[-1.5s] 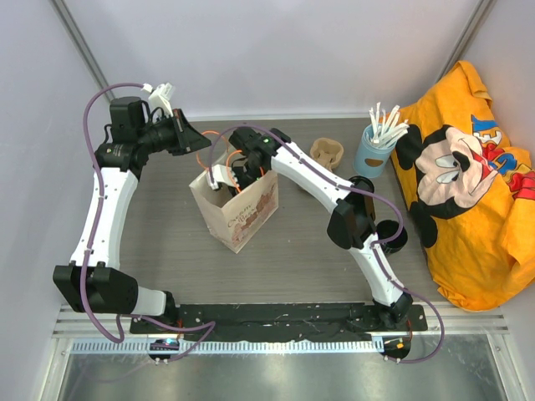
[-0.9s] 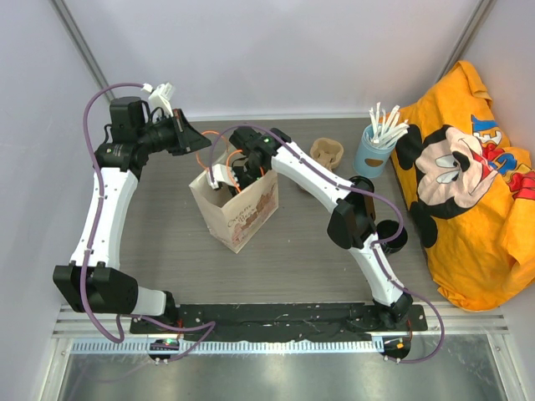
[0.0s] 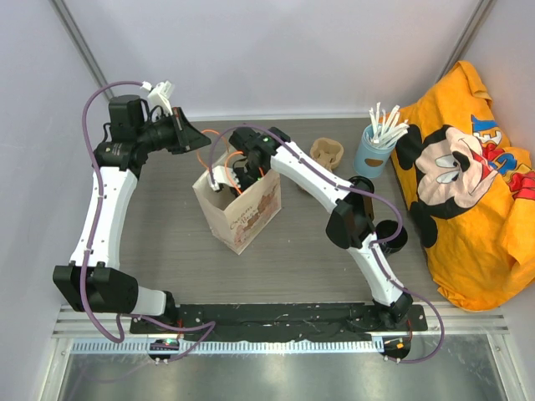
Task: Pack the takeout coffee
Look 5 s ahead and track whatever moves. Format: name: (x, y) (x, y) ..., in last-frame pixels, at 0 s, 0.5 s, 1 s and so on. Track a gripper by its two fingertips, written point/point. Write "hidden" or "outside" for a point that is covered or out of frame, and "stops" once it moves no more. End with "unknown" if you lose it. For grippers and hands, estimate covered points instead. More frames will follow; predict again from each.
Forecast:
robot's right gripper: (251, 198)/(251, 197) (251, 198)/(251, 197) (252, 199)/(251, 197) (254, 203)/(251, 195) (255, 207)/(250, 193) (256, 210)/(250, 191) (256, 210)/(249, 188) (254, 206)/(247, 181) (251, 200)/(245, 174) (247, 190)/(242, 161) (247, 177)/(245, 147)

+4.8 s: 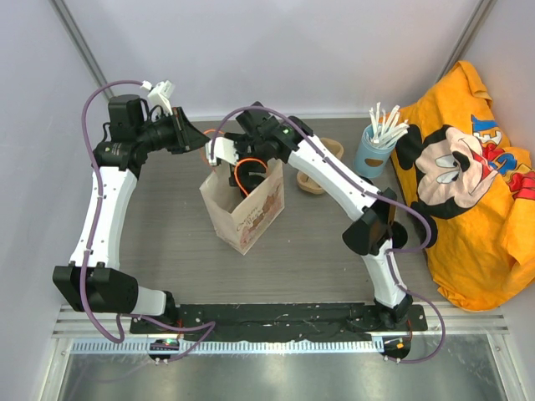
white wrapped straw: (375, 134) (375, 134) (375, 134) hidden (375, 134) (375, 134) (375, 134) (375, 135) (377, 134) (379, 130) (384, 117)
robot's left gripper: (208, 140)/(210, 139) (208, 140)/(211, 139) (206, 140)/(215, 139) (204, 139)/(222, 137) (204, 135)/(222, 139) (198, 139)/(218, 149) (197, 141)/(217, 151) stops
robot's right gripper: (246, 185)/(243, 155) (248, 170)/(248, 138) (258, 141)/(269, 110) (295, 116)/(318, 89) (365, 117)/(396, 102) (372, 123)/(396, 116) (372, 126)/(386, 122) (372, 134)/(383, 131) (376, 134)/(378, 134) (379, 125)/(380, 125) (390, 107)/(391, 107)

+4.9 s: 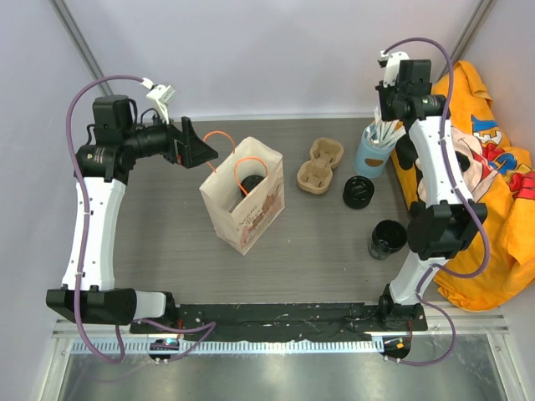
white wrapped straw: (380, 127) (383, 98) (350, 94) (298, 98) (274, 115) (273, 148) (272, 165) (271, 170) hidden hidden (265, 163)
robot's left gripper: (198, 143)/(217, 152) (198, 143)/(217, 152) (196, 143)/(217, 151) (191, 141)/(214, 151) (185, 142)/(209, 151) (181, 143)/(207, 152) (181, 143)/(206, 153) (181, 147)/(206, 155) stops
robot's right gripper: (386, 112)/(387, 111) (403, 86)/(405, 86) (378, 90)/(379, 89) (336, 85)/(336, 84) (306, 100)/(307, 99) (296, 130)/(296, 129) (282, 148)/(283, 147) (276, 154)/(277, 153) (276, 156)/(276, 155) (275, 157)/(276, 155) (275, 149)/(275, 148)

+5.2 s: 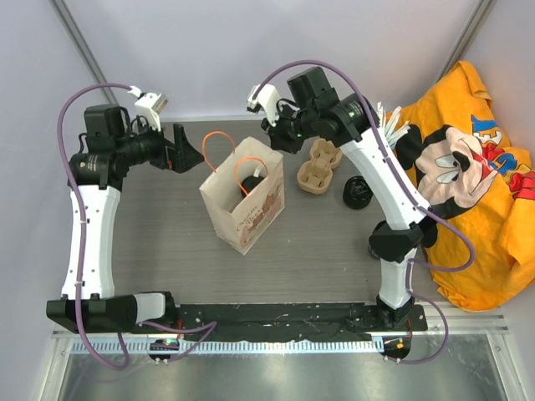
white wrapped straw: (265, 163) (250, 177) (240, 192) (238, 196) (239, 200) (240, 201) hidden hidden hidden hidden hidden
robot's left gripper: (179, 148)/(204, 156) (180, 149)/(204, 157) (179, 150)/(203, 157) (180, 151)/(203, 157) (179, 151)/(203, 157) (175, 151)/(200, 157) (177, 151)/(201, 156) (178, 151)/(202, 156) (181, 146)/(203, 151) (199, 138)/(219, 145) (210, 140)/(229, 148)
robot's right gripper: (273, 146)/(273, 145) (260, 158)/(261, 157) (248, 173)/(249, 172) (241, 183)/(241, 182) (239, 190)/(240, 187) (234, 202)/(235, 187) (230, 210)/(231, 179) (223, 201)/(224, 167) (237, 163)/(243, 125) (272, 168)/(277, 135) (275, 177)/(278, 149)

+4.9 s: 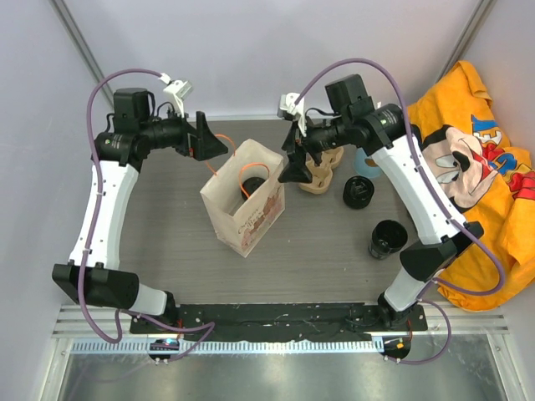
paper bag with orange handles: (243, 197) (243, 197) (242, 197) (243, 197) (259, 214) (271, 226) (273, 230) (273, 230) (273, 230) (274, 229) (278, 227)
robot's left gripper: (209, 140)/(228, 148) (210, 140)/(227, 147) (214, 141)/(222, 145) (224, 141)/(228, 143) (243, 141)/(246, 143) (256, 142)/(260, 144) (240, 134)/(253, 145) (238, 147)/(245, 156) (240, 155)/(246, 164) (247, 162)/(247, 163) (264, 152)/(264, 152)
robot's right gripper: (279, 179)/(282, 149) (264, 172)/(268, 148) (262, 165)/(263, 162) (264, 171)/(264, 170) (268, 172)/(268, 171) (276, 183)/(276, 182) (280, 188)/(280, 187) (282, 189)/(282, 189) (282, 190)/(282, 189) (283, 190)/(283, 189) (286, 195)/(286, 194)

